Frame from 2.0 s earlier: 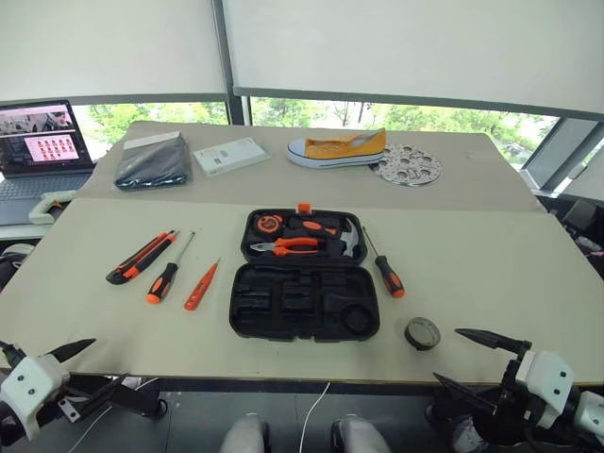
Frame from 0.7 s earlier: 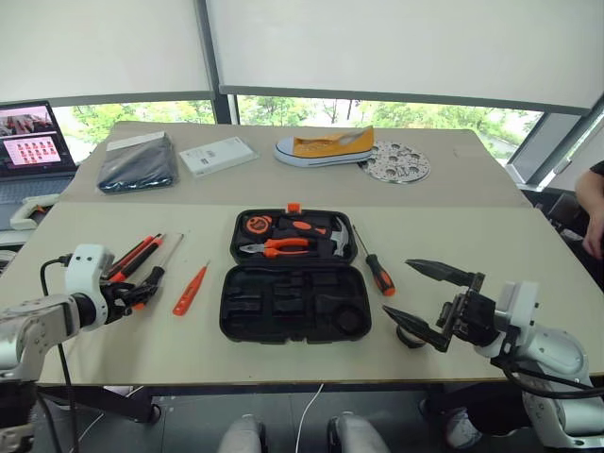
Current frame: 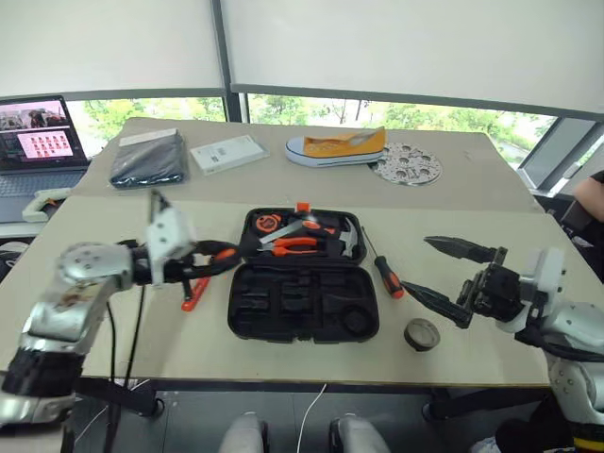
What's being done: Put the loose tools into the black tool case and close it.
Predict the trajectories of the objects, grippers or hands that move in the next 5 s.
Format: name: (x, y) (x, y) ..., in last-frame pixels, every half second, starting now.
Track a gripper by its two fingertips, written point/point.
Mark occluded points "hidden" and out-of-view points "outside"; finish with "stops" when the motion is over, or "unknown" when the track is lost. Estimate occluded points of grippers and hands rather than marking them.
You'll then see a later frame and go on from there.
black and orange screwdriver: (257, 242) (278, 277) (279, 277) (279, 277) (277, 278) (276, 278) (276, 278) (276, 278) (280, 278) (276, 278) (272, 278)
black and orange screwdriver: (385, 269) (383, 268) (383, 268) (381, 267) (379, 267) (377, 266) (377, 266) (381, 266) (396, 261) (363, 270) (330, 279)
left gripper: (238, 247)/(241, 259) (263, 273)/(263, 282) (265, 271)/(264, 285) (257, 268)/(260, 295) (242, 267)/(250, 299) (220, 283)/(228, 327) (243, 269)/(250, 319) (244, 270)/(252, 320) (245, 270)/(253, 319) (229, 278)/(241, 323) (213, 285)/(229, 328)
right gripper: (424, 239)/(400, 281) (415, 255)/(401, 299) (412, 263)/(397, 309) (436, 282)/(417, 319) (470, 303)/(441, 328) (501, 323)/(464, 338) (428, 257)/(397, 272) (409, 264)/(389, 274) (410, 268)/(398, 274) (379, 271)/(371, 280) (348, 275)/(344, 286)

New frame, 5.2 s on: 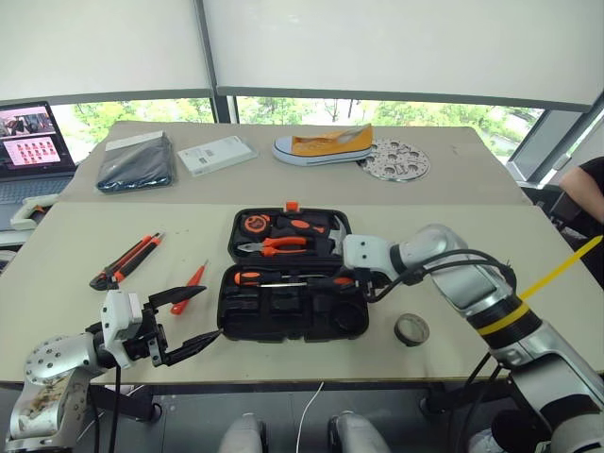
orange voltage tester pen: (188, 291) (186, 291) (184, 292) (184, 292) (184, 292) (184, 292) (186, 291) (186, 280) (231, 279) (262, 290) (262, 297)
left gripper: (207, 288)/(224, 329) (207, 290)/(223, 331) (205, 290)/(222, 330) (201, 287)/(220, 326) (122, 302)/(153, 328) (78, 316)/(117, 330) (140, 300)/(171, 310) (173, 283)/(192, 288) (220, 278)/(226, 289) (252, 284)/(255, 299) (254, 290)/(257, 305)
right gripper: (335, 277)/(333, 289) (322, 271)/(320, 281) (301, 270)/(300, 275) (297, 284)/(297, 289) (330, 274)/(327, 301) (374, 263)/(367, 311) (370, 250)/(362, 300) (365, 246)/(358, 297) (376, 255)/(367, 304) (383, 262)/(374, 311) (384, 266)/(375, 315)

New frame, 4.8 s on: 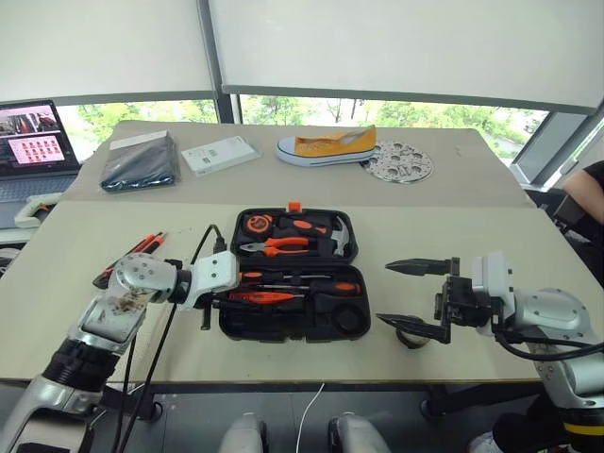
orange and black utility knife: (128, 260) (126, 262) (121, 265) (125, 263) (128, 262) (123, 263) (130, 260) (120, 264) (119, 264) (191, 262) (278, 308)
left gripper: (255, 291)/(259, 306) (253, 290)/(255, 305) (251, 291)/(254, 310) (261, 277)/(261, 297) (259, 293)/(258, 296) (173, 294)/(187, 303) (14, 345)/(59, 341) (105, 252)/(135, 258) (118, 259)/(136, 262) (187, 253)/(196, 269) (265, 301)/(267, 320)
right gripper: (385, 266)/(376, 315) (383, 266)/(375, 314) (382, 265)/(375, 314) (380, 265)/(374, 313) (379, 270)/(372, 317) (375, 267)/(366, 315) (365, 266)/(353, 315) (371, 264)/(356, 310) (373, 275)/(359, 322) (395, 273)/(385, 324) (411, 291)/(404, 342)

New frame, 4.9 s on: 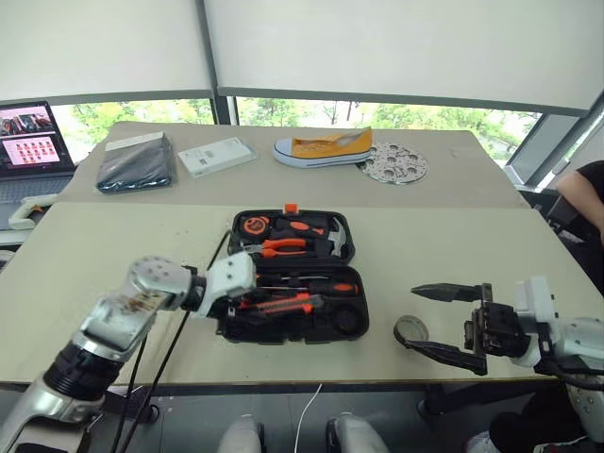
orange and black utility knife: (277, 307) (284, 318) (284, 323) (285, 324) (285, 325) (286, 325) (285, 325) stops
roll of black tape: (411, 331) (414, 333) (414, 333) (414, 333) (414, 333) (414, 333) (413, 332) (414, 334) (413, 334) (405, 332) (355, 317)
left gripper: (264, 298)/(266, 318) (268, 314)/(271, 332) (275, 310)/(280, 336) (294, 306)/(296, 319) (293, 316)/(293, 320) (288, 317)/(288, 324) (231, 307)/(234, 359) (254, 313)/(253, 373) (261, 314)/(260, 376) (258, 313)/(259, 374) (240, 308)/(249, 362)
right gripper: (411, 291)/(404, 342) (414, 292)/(407, 342) (412, 286)/(405, 337) (411, 284)/(402, 333) (413, 289)/(402, 335) (439, 299)/(423, 343) (510, 361)/(484, 398) (438, 335)/(424, 380) (419, 335)/(410, 364) (403, 335)/(399, 347) (355, 320)/(349, 329)

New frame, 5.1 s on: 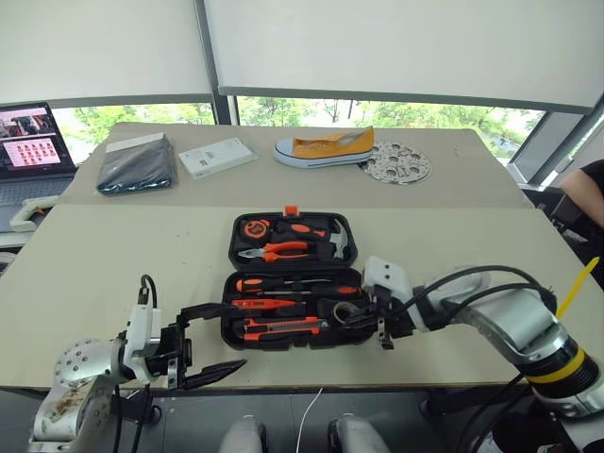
black tool case: (295, 282) (295, 283) (298, 285) (301, 287) (304, 289) (301, 289) (299, 289) (299, 284) (299, 271) (299, 276) (304, 306)
black and orange screwdriver: (321, 292) (321, 292) (324, 294) (327, 297) (330, 300) (327, 300) (326, 300) (325, 297) (324, 290) (321, 291) hidden
roll of black tape: (347, 314) (351, 321) (354, 324) (357, 329) (361, 333) (358, 332) (358, 331) (357, 328) (354, 321) (353, 324) (359, 328)
left gripper: (238, 307)/(247, 360) (237, 304)/(248, 357) (237, 294)/(245, 333) (240, 285)/(243, 307) (243, 277)/(242, 282) (227, 262)/(234, 269) (243, 249)/(242, 254) (243, 250)/(242, 256) (236, 241)/(237, 248) (225, 248)/(228, 260) (218, 271)/(225, 289)
right gripper: (347, 318)/(342, 327) (351, 324)/(347, 334) (352, 305)/(351, 322) (358, 292)/(358, 304) (364, 278)/(366, 285) (376, 262)/(371, 270) (354, 247)/(355, 252) (349, 247)/(350, 253) (356, 238)/(356, 244) (368, 250)/(368, 260) (388, 301)/(384, 316)

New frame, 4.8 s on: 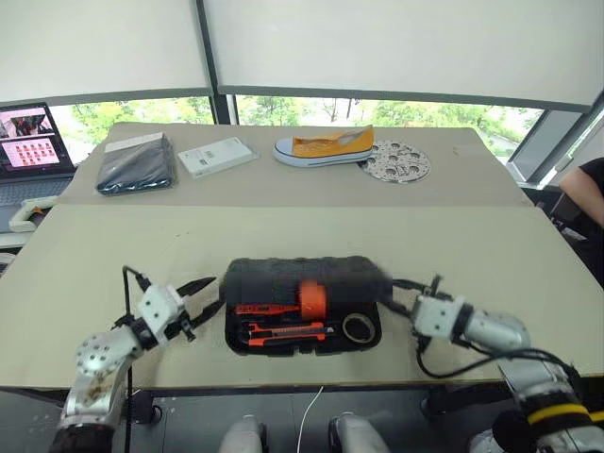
black tool case: (305, 305) (302, 308) (302, 307) (305, 300) (308, 293) (310, 294) (311, 294) (305, 294) (301, 294) stops
left gripper: (216, 277)/(225, 300) (222, 261)/(226, 271) (228, 262)/(229, 266) (226, 274)/(226, 280) (271, 271)/(271, 275) (315, 278)/(314, 282) (323, 281)/(322, 285) (318, 283)/(317, 287) (314, 285)/(313, 289) (312, 286)/(311, 290) (309, 283)/(308, 287)
right gripper: (389, 281)/(383, 300) (388, 330)/(385, 340) (377, 347)/(377, 351) (372, 314)/(372, 318) (389, 311)/(389, 314) (361, 323)/(361, 327) (342, 325)/(341, 329) (341, 317)/(340, 321) (352, 314)/(351, 318) (350, 317)/(349, 320) (329, 319)/(328, 322)

